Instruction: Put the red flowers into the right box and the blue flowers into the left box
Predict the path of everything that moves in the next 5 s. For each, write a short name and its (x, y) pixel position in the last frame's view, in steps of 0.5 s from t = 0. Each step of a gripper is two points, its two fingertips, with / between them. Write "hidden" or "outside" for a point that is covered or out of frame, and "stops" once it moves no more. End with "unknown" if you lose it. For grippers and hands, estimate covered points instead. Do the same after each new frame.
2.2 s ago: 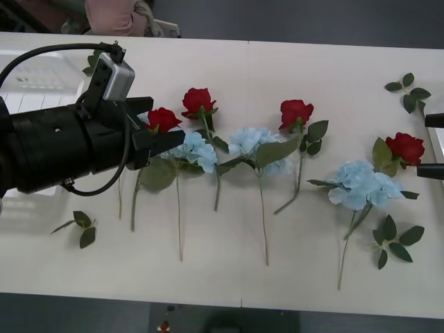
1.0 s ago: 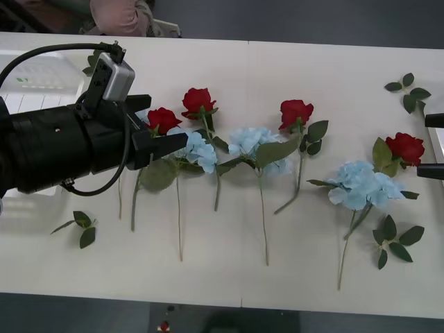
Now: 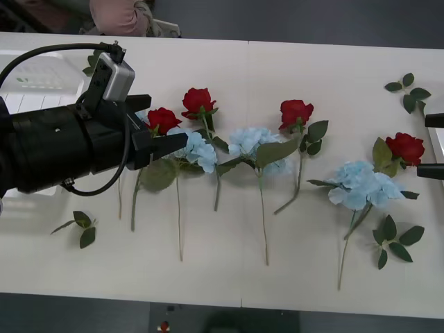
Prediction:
blue hydrangea: (118, 133) (118, 133) (118, 133) (118, 133) (118, 133) (118, 133) (118, 133) (119, 133) (122, 133) (112, 128) (72, 125)
left gripper: (187, 139)/(150, 101) (187, 140)/(150, 102) (188, 141)/(151, 104) (148, 149)/(112, 126) (116, 162)/(86, 147) (115, 160)/(91, 149) (136, 148)/(112, 140) (149, 151)/(128, 144) (135, 149)/(128, 146) (115, 142)/(112, 140) outside
right gripper: (418, 171)/(425, 121) (418, 171)/(425, 121) (418, 171)/(425, 121) (423, 172)/(433, 133) (435, 166)/(443, 143) (429, 165)/(438, 148) (404, 162)/(421, 152) (379, 172)/(397, 161) (382, 171)/(388, 166) (388, 174)/(391, 171) outside

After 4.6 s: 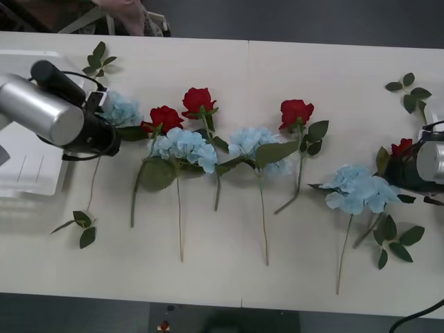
blue hydrangea: (110, 126) (62, 125) (15, 124) (9, 127) (10, 128) (10, 128) (10, 128) (10, 128) (10, 128) hidden hidden
red rose: (156, 140) (156, 140) (156, 140) (156, 140) (156, 140) (156, 140) (156, 140) (153, 140) (129, 112) (183, 64) (242, 30)
left gripper: (111, 141)/(108, 139) outside outside (32, 96)/(2, 85) (106, 121)/(81, 110) (142, 144)/(121, 133) (157, 159)/(145, 151) (148, 153)/(145, 150) (123, 126)/(119, 124) (180, 83)/(176, 81) (240, 53)/(237, 51)
right gripper: (389, 175)/(393, 171) outside outside outside outside outside (358, 194)/(385, 183) (340, 212)/(364, 202) (337, 222)/(360, 212) (331, 227)/(352, 218) (333, 221)/(357, 210)

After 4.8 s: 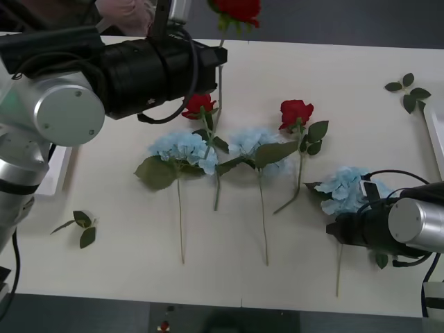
red rose: (229, 33) (261, 24) (294, 16) (314, 10) (314, 10) (314, 10) (314, 10) (314, 10) (316, 10) (323, 10) hidden
left gripper: (227, 56)/(223, 53) (260, 50)/(257, 47) (294, 44)/(291, 41) (314, 40)/(311, 37) (314, 40)/(311, 37) (314, 40)/(311, 37) (314, 40)/(311, 37) (314, 40)/(311, 37) (317, 33)/(305, 33) (322, 15)/(289, 22) (273, 74)/(239, 73)
right gripper: (327, 229)/(347, 221) (343, 208)/(371, 194) (359, 187)/(395, 166) (360, 168)/(398, 144) (339, 152)/(369, 130) (318, 135)/(340, 116) (302, 122)/(316, 108) (292, 114)/(300, 108) (290, 109)/(293, 107) (299, 108)/(302, 106) outside

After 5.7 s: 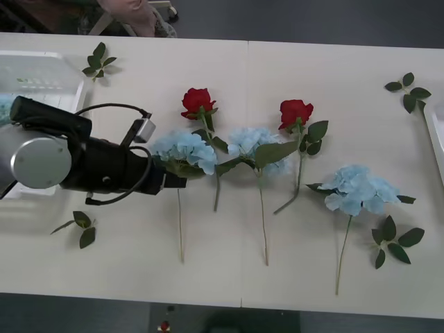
blue hydrangea: (178, 166) (178, 166) (191, 166) (173, 149) (98, 108) (35, 117) (15, 139) (22, 146) stops
blue hydrangea: (358, 198) (358, 198) (358, 198) (358, 198) (358, 198) (358, 198) (358, 199) (358, 200) (360, 195) (376, 157) (380, 83)
left gripper: (186, 183)/(158, 168) (202, 175)/(176, 163) (197, 172)/(188, 167) (172, 154)/(168, 151) (92, 115)/(88, 113) outside outside (62, 114)/(37, 99) (141, 96)/(116, 90) (203, 96)/(180, 91) (232, 113)/(208, 110)
right gripper: outside outside outside outside (353, 199)/(381, 188) (338, 218)/(362, 208) (332, 229)/(354, 220) (335, 233)/(348, 226) (344, 230)/(347, 227) (359, 200)/(362, 197) (345, 136)/(348, 133)

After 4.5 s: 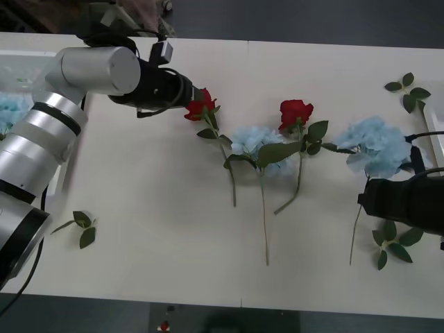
blue hydrangea: (376, 157) (380, 83) (376, 48) (377, 36) (378, 38) (378, 38) (378, 38) (378, 38) (379, 38) (370, 27) (281, 35)
left gripper: (203, 96)/(180, 91) (232, 113)/(208, 110) (236, 125)/(212, 120) (235, 106)/(210, 101) (225, 104)/(201, 99) (255, 114)/(229, 110) (313, 122)/(284, 118) (361, 146)/(325, 138) (368, 151)/(350, 146) (349, 136)/(345, 134) (263, 138)/(259, 136)
right gripper: (359, 200)/(362, 197) (345, 136)/(348, 133) (345, 106)/(348, 102) (349, 99)/(352, 95) (352, 102)/(354, 98) (352, 102)/(354, 98) (352, 102)/(354, 98) (352, 102)/(354, 98) (352, 102)/(354, 98) (348, 108)/(358, 91) (345, 113)/(362, 85)

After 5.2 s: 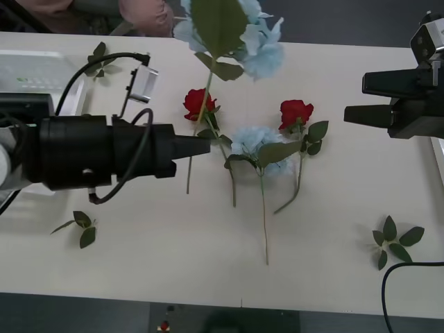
blue hydrangea: (225, 45) (64, 45) (0, 87) (0, 104) (0, 120) (0, 127) stops
red rose with leaves: (302, 137) (302, 137) (302, 137) (302, 137) (302, 137) (302, 137) (305, 136) (308, 137) (338, 127) hidden hidden
left gripper: (210, 146)/(207, 144) (70, 139)/(67, 137) outside outside outside outside outside (119, 126)/(93, 121) (180, 125)/(157, 119) (222, 139)/(199, 131) (234, 131)/(210, 125)
right gripper: (345, 114)/(363, 83) (359, 108)/(375, 77) (368, 101)/(390, 127) (342, 116)/(363, 123) (316, 131)/(336, 123) (295, 146)/(313, 138) (299, 143)/(309, 138) (303, 142)/(306, 139) (332, 133)/(335, 130) outside outside

